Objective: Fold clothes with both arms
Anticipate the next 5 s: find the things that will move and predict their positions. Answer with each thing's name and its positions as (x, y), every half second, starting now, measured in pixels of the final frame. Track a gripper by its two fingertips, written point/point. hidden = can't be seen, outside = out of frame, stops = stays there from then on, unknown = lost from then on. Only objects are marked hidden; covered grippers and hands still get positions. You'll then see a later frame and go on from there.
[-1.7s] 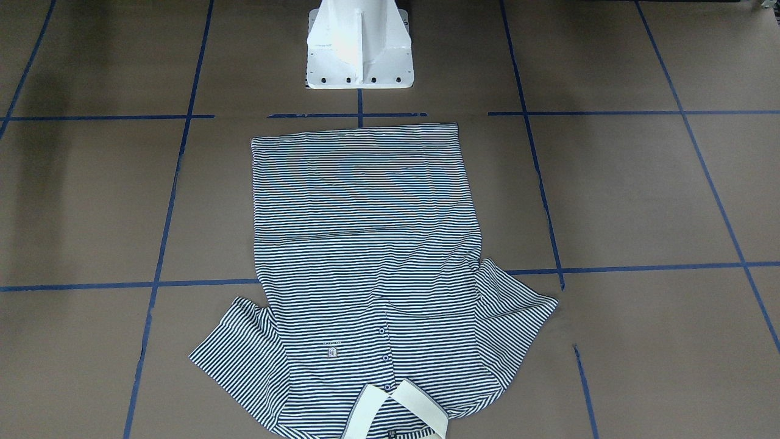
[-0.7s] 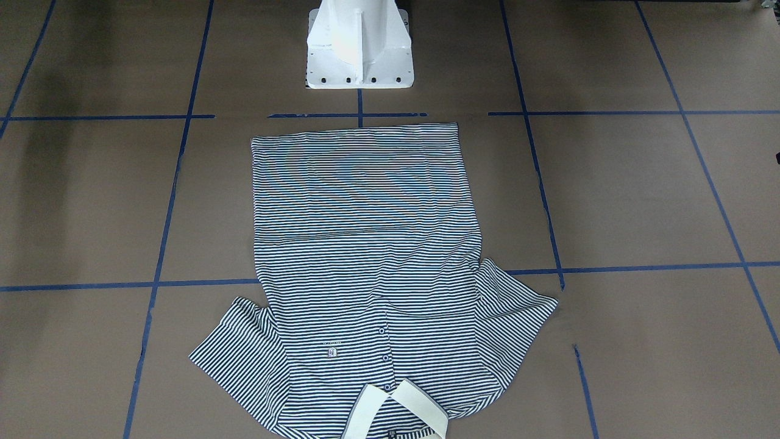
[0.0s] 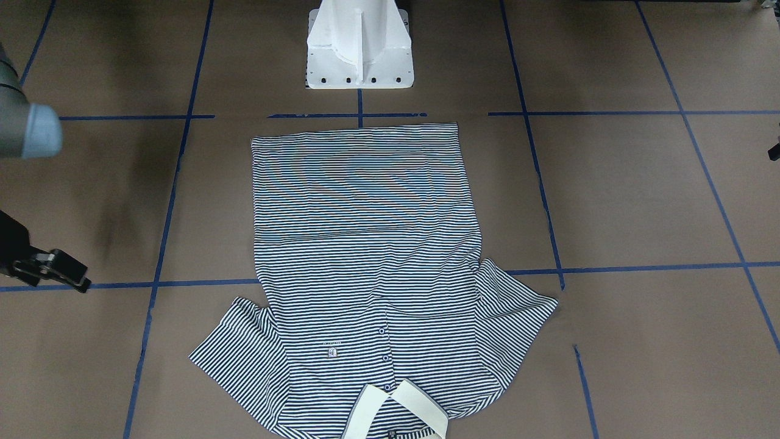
robot's left gripper: outside/(771, 159) outside/(770, 158) outside/(770, 158) outside/(770, 157) outside/(770, 156) outside/(770, 155) outside/(769, 152) outside/(767, 152) (766, 193)/(719, 177) (659, 267)/(615, 258) (604, 313)/(566, 307)
robot's right gripper: (86, 288)/(38, 283) (174, 355)/(136, 346) (201, 356)/(168, 348) (209, 359)/(181, 352) (200, 355)/(199, 355) (248, 346)/(248, 346) (318, 350)/(318, 350) (316, 365)/(312, 364) (351, 355)/(314, 345) (349, 298)/(302, 294) (312, 275)/(267, 273)

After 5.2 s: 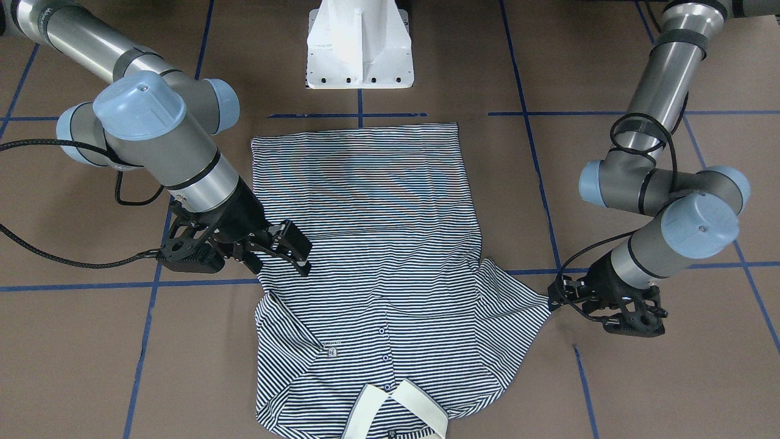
robot's left gripper: (584, 311)/(550, 307) (562, 305)/(537, 302) (545, 303)/(541, 303) (499, 304)/(499, 304) (446, 319)/(445, 319) (449, 321)/(435, 321) (455, 268)/(426, 263) (459, 249)/(429, 243) stops
robot's right gripper: (307, 273)/(262, 271) (306, 273)/(261, 271) (305, 273)/(261, 272) (304, 274)/(260, 272) (303, 275)/(259, 273) (299, 272)/(256, 269) (291, 224)/(253, 220) (291, 170)/(258, 160) (275, 147)/(245, 133) (275, 144)/(248, 129) (270, 149)/(246, 135)

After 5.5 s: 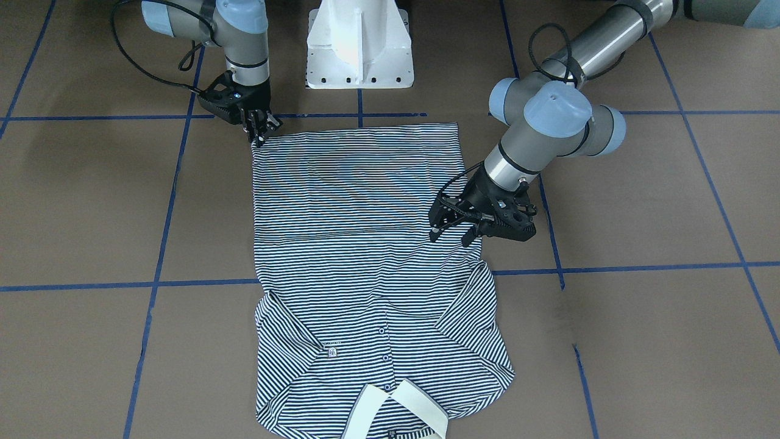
striped polo shirt with white collar: (372, 290) (372, 290) (372, 290) (372, 290) (372, 290) (372, 290) (370, 280) (369, 271) (367, 260) (365, 248) (367, 261)
robot's left gripper: (461, 245)/(432, 239) (463, 233)/(434, 228) (449, 165)/(424, 165) (453, 135)/(430, 140) (463, 129)/(440, 135) (460, 128)/(442, 133) (456, 126)/(455, 126) (458, 113)/(457, 113) (449, 81)/(448, 81) (442, 71)/(441, 71) (448, 147)/(448, 147)
robot's right gripper: (263, 147)/(252, 141) (261, 140)/(260, 140) (262, 134)/(261, 133) (262, 133)/(261, 133) (262, 133)/(261, 132) (263, 132)/(262, 132) (262, 132)/(262, 132) (260, 122)/(259, 121) (259, 90)/(259, 90) (252, 93)/(251, 93) (250, 160)/(249, 160)

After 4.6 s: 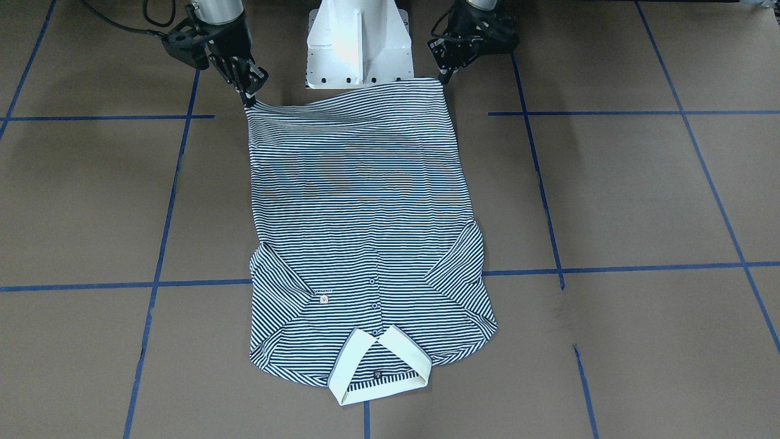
striped polo shirt with white collar: (364, 245) (367, 267) (370, 290) (371, 294) (372, 296) (372, 296) (372, 296) (372, 296) (372, 296) (372, 296) (367, 290)
robot's left gripper: (442, 85)/(441, 85) (461, 173)/(460, 173) (493, 234)/(493, 234) (499, 280)/(498, 280) (504, 316)/(504, 316) (506, 324)/(505, 324) (514, 321)/(512, 321) (527, 315)/(502, 319) (526, 313)/(500, 317) (523, 313)/(497, 316) (519, 312)/(494, 315)
robot's right gripper: (251, 106)/(251, 106) (245, 184)/(244, 183) (235, 255)/(234, 255) (243, 313)/(242, 313) (246, 333)/(245, 332) (253, 337)/(247, 332) (262, 341)/(244, 327) (263, 292)/(242, 278) (265, 247)/(243, 232) (269, 235)/(248, 220) (265, 234)/(245, 220)

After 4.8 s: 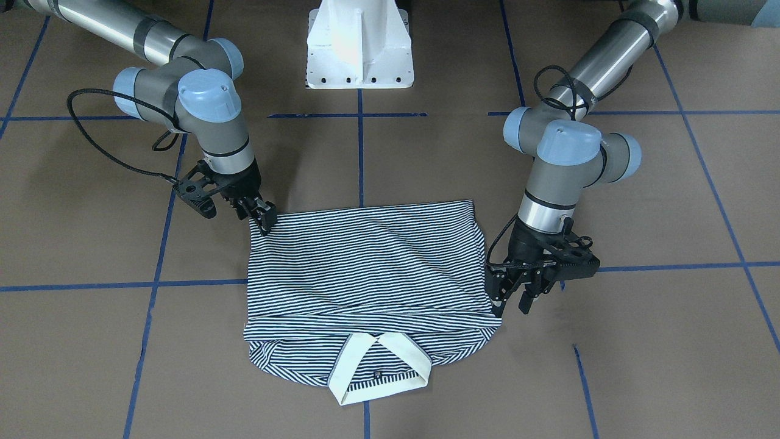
striped polo shirt with white collar: (372, 296) (361, 281) (350, 265) (335, 240) (313, 199) (305, 184) (305, 184) (305, 184) (305, 184) (311, 188) (332, 202)
robot's left gripper: (521, 313)/(496, 316) (517, 311)/(492, 314) (509, 307)/(486, 309) (477, 275)/(453, 273) (461, 221)/(435, 220) (444, 165)/(419, 168) (441, 162)/(416, 166) (441, 166)/(420, 170) (438, 163)/(418, 166) (433, 164)/(424, 166) (441, 170)/(440, 170)
robot's right gripper: (266, 234)/(246, 219) (261, 230)/(251, 223) (258, 210)/(257, 209) (257, 115)/(256, 114) (258, 72)/(249, 68) (263, 99)/(234, 84) (250, 123)/(222, 105) (244, 132)/(217, 114) stops

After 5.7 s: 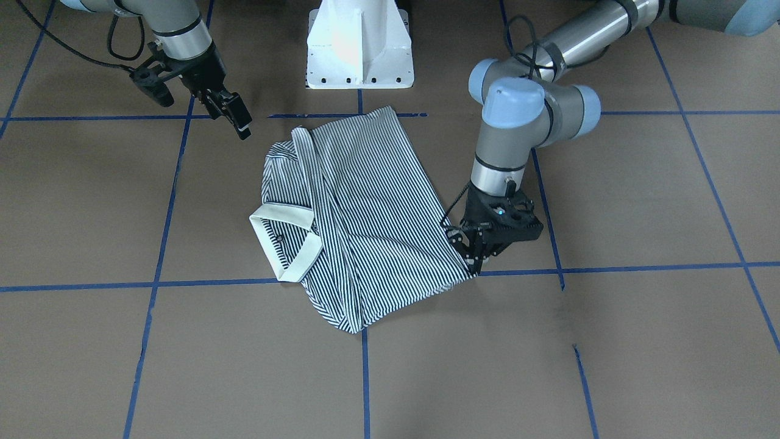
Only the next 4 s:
striped polo shirt with white collar: (360, 220) (373, 233) (387, 247) stops
robot's left gripper: (472, 271)/(471, 271) (493, 346)/(484, 347) (509, 301)/(482, 299) (521, 273)/(494, 270) (523, 269)/(496, 266) (523, 268)/(497, 265) (522, 266)/(496, 264) (521, 263)/(494, 260) (528, 253)/(502, 250)
robot's right gripper: (246, 138)/(219, 119) (257, 141)/(230, 124) (305, 161)/(274, 146) (347, 157)/(308, 152) (361, 147)/(322, 149) (364, 154)/(325, 155) (334, 155)/(295, 156) (288, 145)/(247, 148) (335, 161)/(295, 165)

